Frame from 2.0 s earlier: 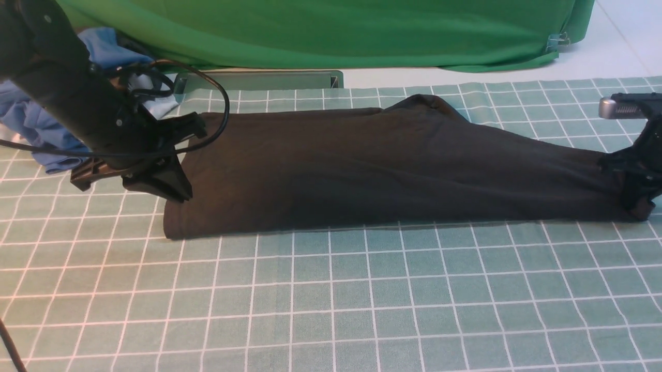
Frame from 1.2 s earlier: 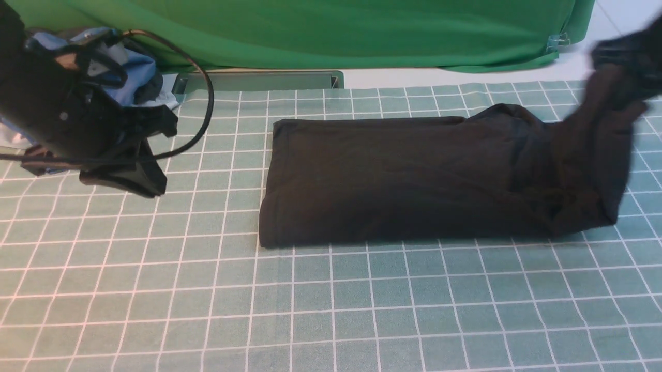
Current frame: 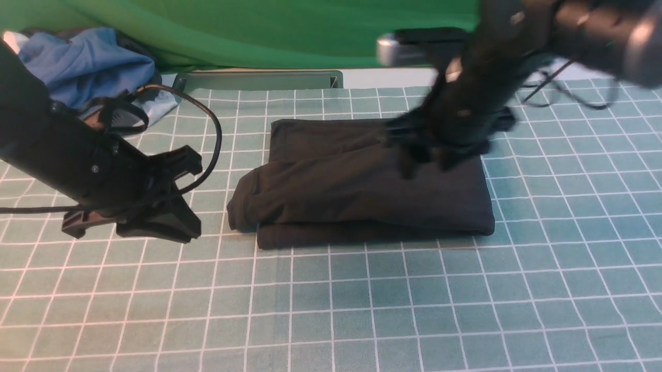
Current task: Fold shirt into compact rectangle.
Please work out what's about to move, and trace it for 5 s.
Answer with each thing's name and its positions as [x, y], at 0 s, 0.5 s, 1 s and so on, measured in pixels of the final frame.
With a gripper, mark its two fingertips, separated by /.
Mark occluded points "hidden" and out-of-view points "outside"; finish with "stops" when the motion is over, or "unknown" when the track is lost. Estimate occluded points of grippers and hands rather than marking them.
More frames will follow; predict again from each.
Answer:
dark shirt: [370, 183] [370, 183] [370, 183] [370, 183] [373, 184] [393, 197] [418, 215] [433, 227] stops
robot's left gripper: [189, 231]/[193, 229] [198, 249]/[225, 231] [242, 266]/[273, 249] [260, 249]/[283, 236] [281, 245]/[281, 245] [309, 274]/[310, 274] [304, 312]/[305, 311] [287, 289]/[298, 286] [288, 235]/[326, 221] [317, 261]/[347, 249] [332, 276]/[334, 275]
robot's right gripper: [394, 167]/[431, 165] [458, 224]/[505, 218] [449, 236]/[491, 229] [450, 238]/[492, 230] [469, 238]/[478, 236] [492, 250]/[501, 248] [548, 292]/[558, 289] [548, 297]/[558, 294] [548, 297]/[558, 294] stops

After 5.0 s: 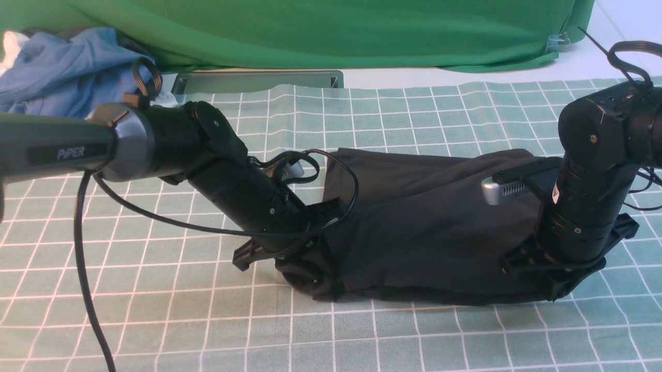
robot's left gripper: [332, 276]/[334, 275] [328, 274]/[331, 272] [294, 231]/[333, 215] [285, 183]/[314, 172] [286, 176]/[299, 172] [288, 182]/[291, 181] [287, 173]/[289, 172] [287, 153]/[290, 153] [286, 148]/[288, 148] [274, 149]/[276, 148] [217, 226]/[220, 225]
robot's right gripper: [546, 292]/[556, 289] [548, 281]/[558, 278] [533, 240]/[576, 228] [600, 151]/[603, 150] outside outside outside outside outside outside outside

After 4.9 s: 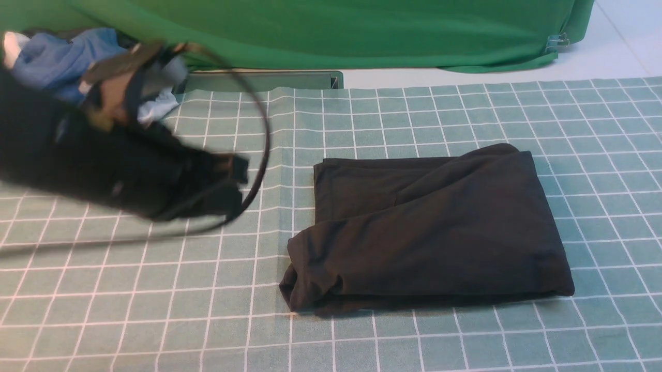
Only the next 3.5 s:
robot's left gripper: [232, 201]/[235, 201] [154, 293]/[156, 293] [97, 240]/[99, 241] [67, 236]/[71, 237] [33, 313]/[36, 312] [37, 325]/[40, 324] stops

